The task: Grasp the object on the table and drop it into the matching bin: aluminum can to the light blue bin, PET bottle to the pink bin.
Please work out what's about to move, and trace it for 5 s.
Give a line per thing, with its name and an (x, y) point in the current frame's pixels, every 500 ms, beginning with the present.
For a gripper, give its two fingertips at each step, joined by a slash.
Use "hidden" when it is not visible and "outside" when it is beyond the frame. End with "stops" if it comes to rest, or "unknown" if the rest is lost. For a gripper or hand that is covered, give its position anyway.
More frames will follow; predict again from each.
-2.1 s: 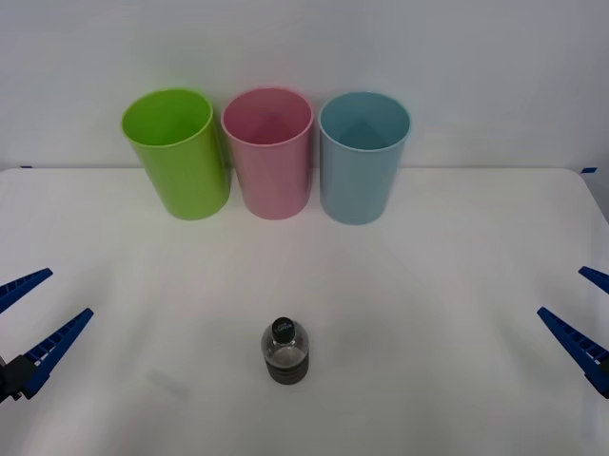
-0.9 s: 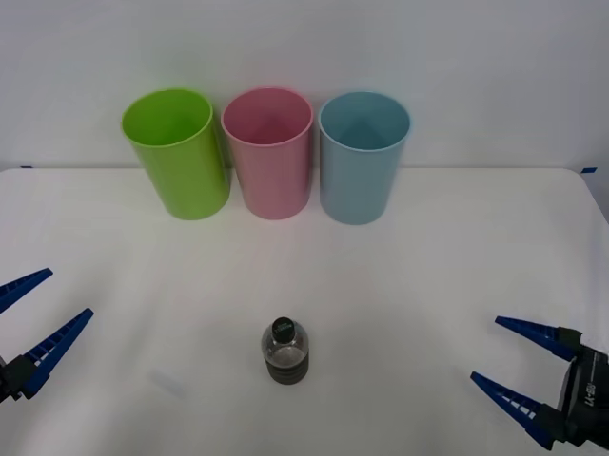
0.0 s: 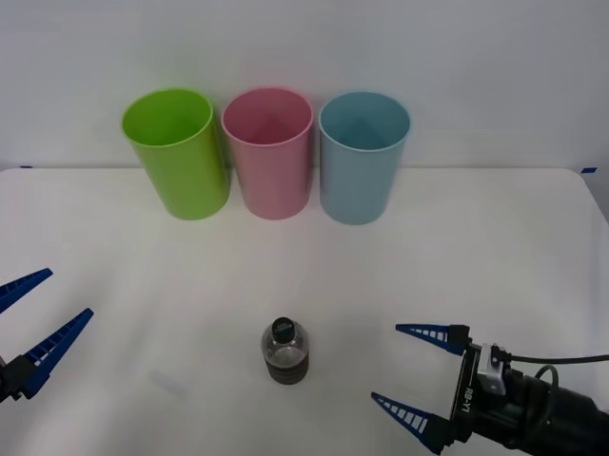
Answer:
clear plastic bottle with black cap: (285, 352) (285, 352) (285, 352) (285, 352) (285, 352) (284, 354) (284, 345) (290, 314) (295, 257) (305, 180) (301, 126)
robot's right gripper: (378, 390)/(400, 328) (329, 394)/(353, 332) (289, 388)/(317, 328) (258, 377)/(291, 319) (251, 374)/(284, 317) (261, 352)/(273, 333) (259, 342)/(268, 326) (262, 312)/(273, 295) (266, 251)/(278, 236) (274, 172)/(286, 160) (276, 103)/(289, 94)

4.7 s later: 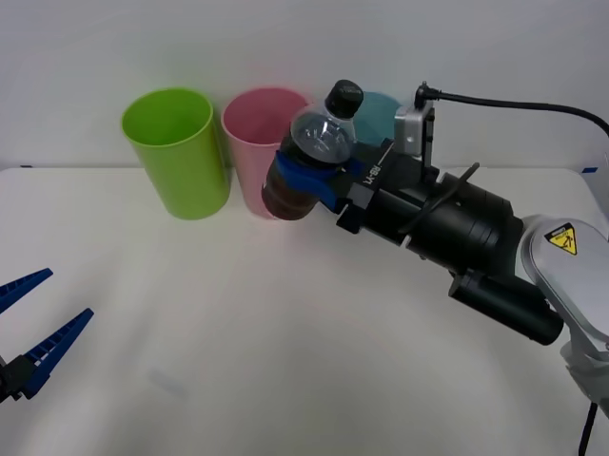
clear plastic bottle with black cap: (308, 154) (298, 112) (287, 69) (278, 48) (272, 49) (273, 76) (276, 112) (279, 148) (279, 158) (277, 160) (274, 162)
robot's right gripper: (278, 147)/(290, 136) (274, 84)/(287, 75) (264, 47)/(279, 42) (258, 30)/(273, 27) (249, 34)/(265, 32) (233, 37)/(279, 29) (230, 37)/(286, 27) (242, 62)/(296, 43) (260, 127)/(312, 94) (299, 221)/(344, 170) (353, 284)/(390, 223)

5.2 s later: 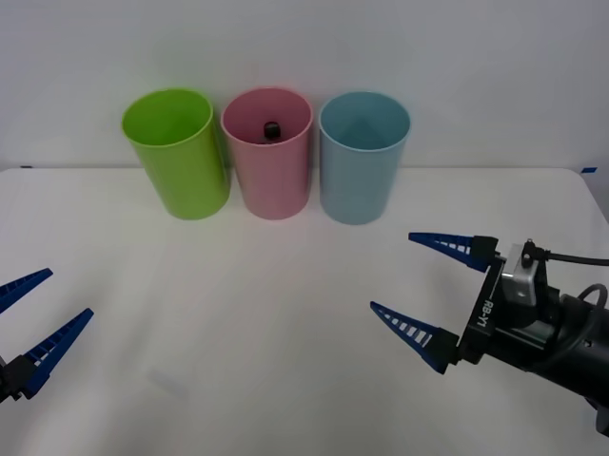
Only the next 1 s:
robot's right gripper: (377, 299)/(412, 237) (443, 329)/(471, 266) (503, 347)/(534, 292)

